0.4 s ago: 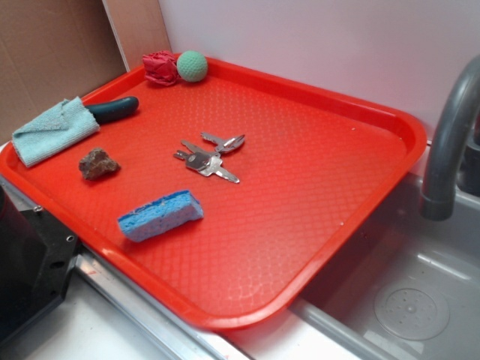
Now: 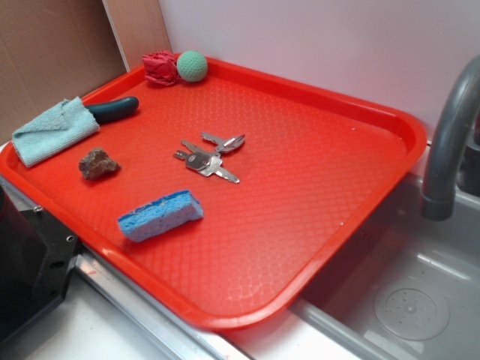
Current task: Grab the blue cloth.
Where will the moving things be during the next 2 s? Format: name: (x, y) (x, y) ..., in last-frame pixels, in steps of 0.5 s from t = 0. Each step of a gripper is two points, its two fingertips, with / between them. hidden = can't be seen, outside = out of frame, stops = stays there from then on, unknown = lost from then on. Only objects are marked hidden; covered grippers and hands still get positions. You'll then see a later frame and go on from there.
robot's right gripper: outside (28, 48)/(79, 50) (37, 90)/(82, 97) (57, 113)/(89, 131) (69, 118)/(95, 138)

